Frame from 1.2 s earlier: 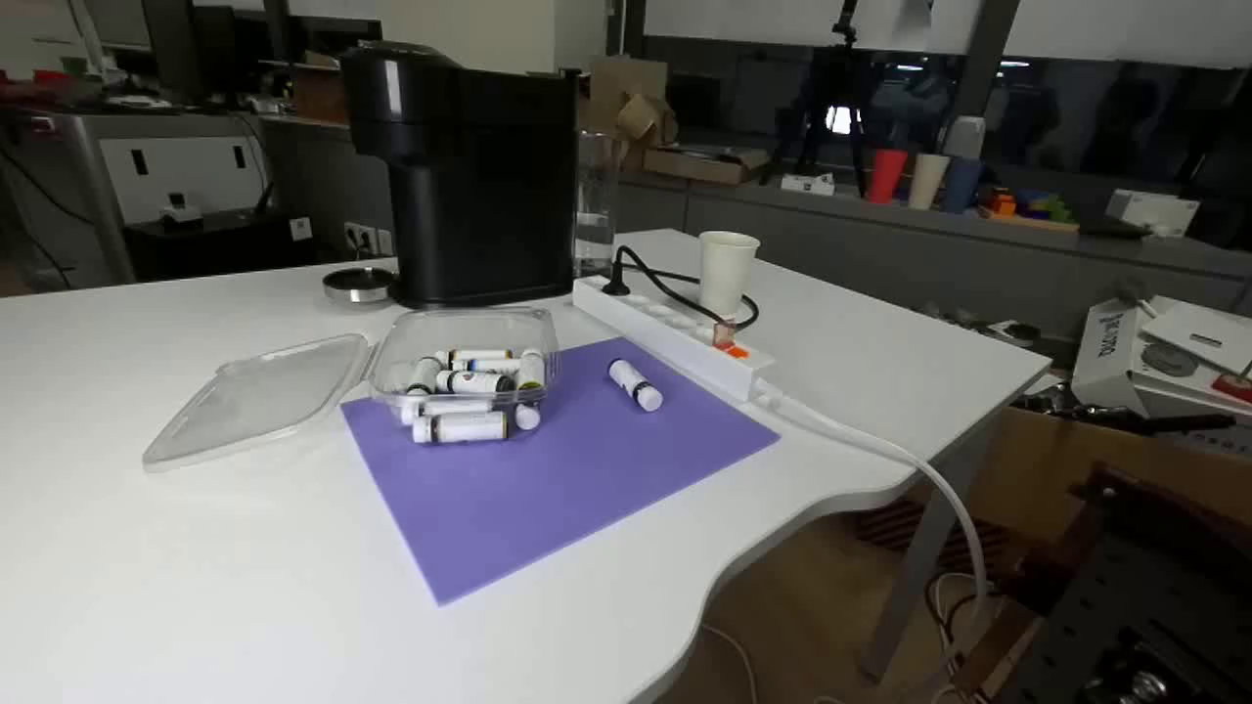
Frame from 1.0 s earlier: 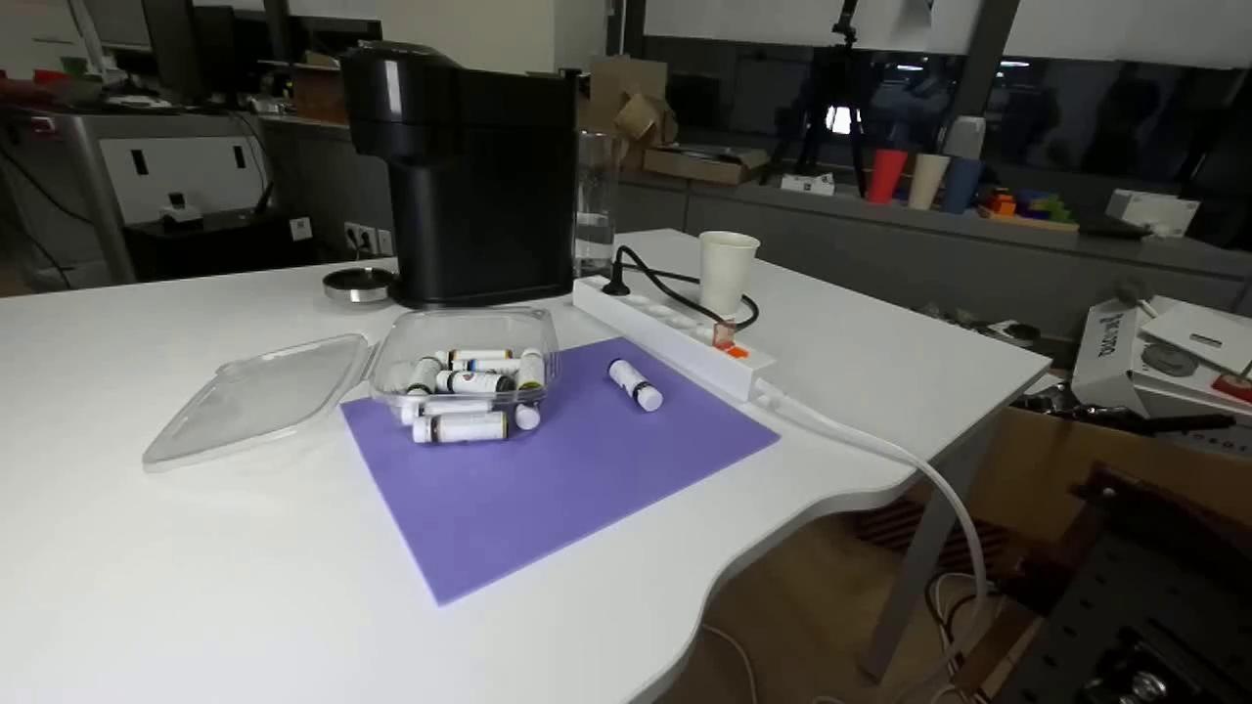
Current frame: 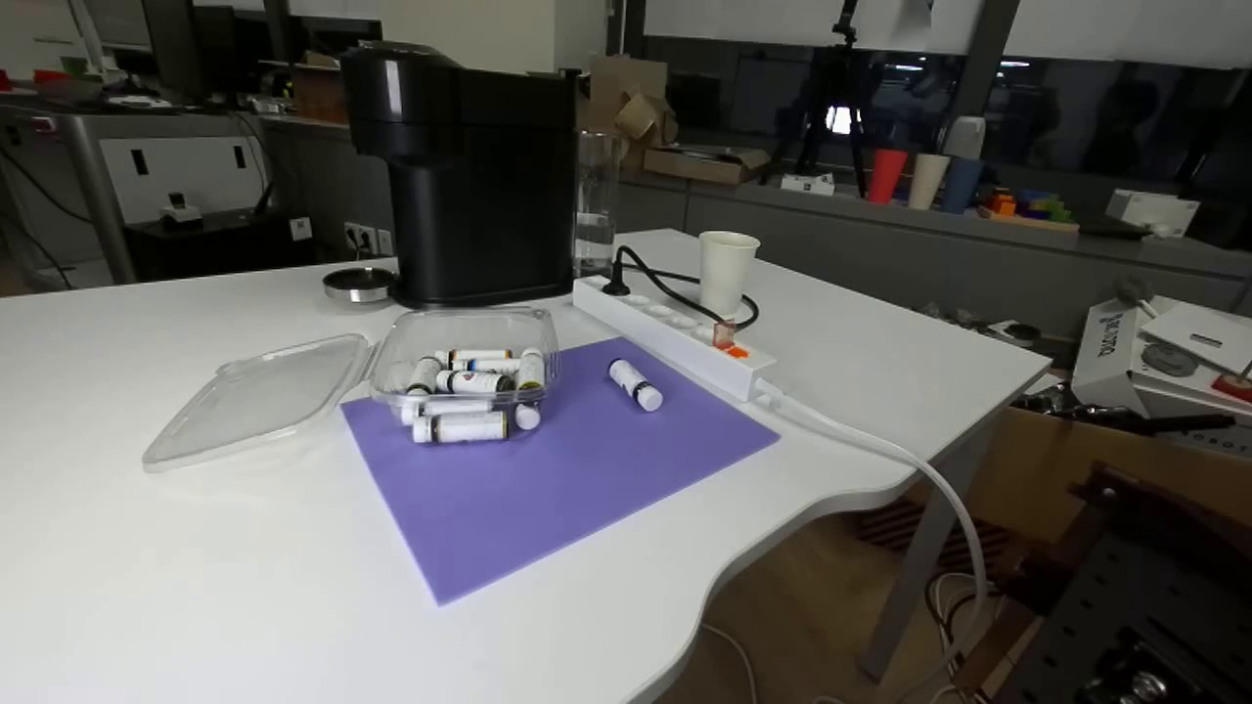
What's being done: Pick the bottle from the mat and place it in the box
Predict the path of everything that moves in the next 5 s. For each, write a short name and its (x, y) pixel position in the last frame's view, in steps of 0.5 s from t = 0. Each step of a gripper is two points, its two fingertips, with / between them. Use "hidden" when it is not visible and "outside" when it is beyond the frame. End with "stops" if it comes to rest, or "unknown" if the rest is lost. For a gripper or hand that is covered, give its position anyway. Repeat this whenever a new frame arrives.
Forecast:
small white bottle: (634, 383) (634, 383) (634, 383) (634, 383) (634, 383) (634, 383) (634, 383) (634, 383) (640, 374) (592, 309) (541, 288)
gripper: outside outside (736, 103)/(657, 113) (735, 137)/(655, 149) (729, 221)/(655, 242) (713, 322)/(643, 350) (686, 350)/(616, 376) (671, 375)/(622, 393) (652, 378)/(632, 386) (609, 305)/(588, 311) (551, 288)/(529, 294)

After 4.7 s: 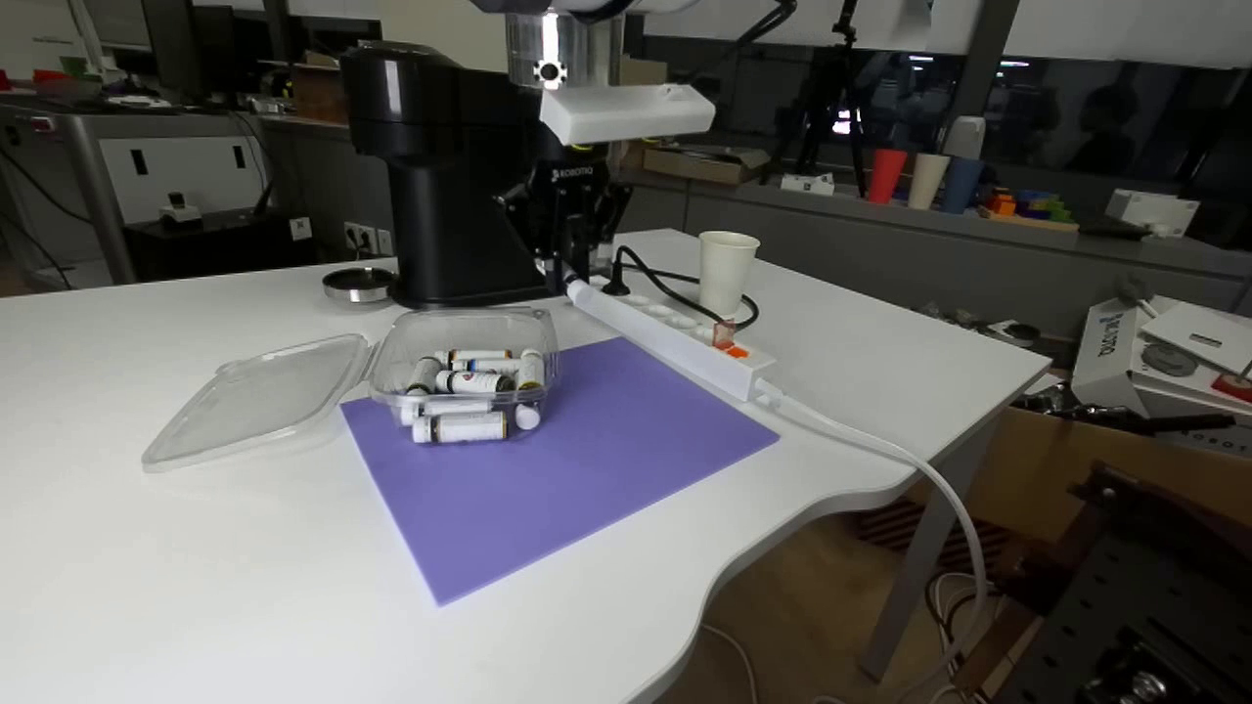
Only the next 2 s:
small white bottle: (563, 276) (524, 300) (518, 344) (509, 353) (501, 360)
gripper: (578, 283)/(557, 289) (539, 306)/(516, 312) (533, 351)/(510, 358) (527, 349)/(482, 365) (538, 303)/(463, 330)

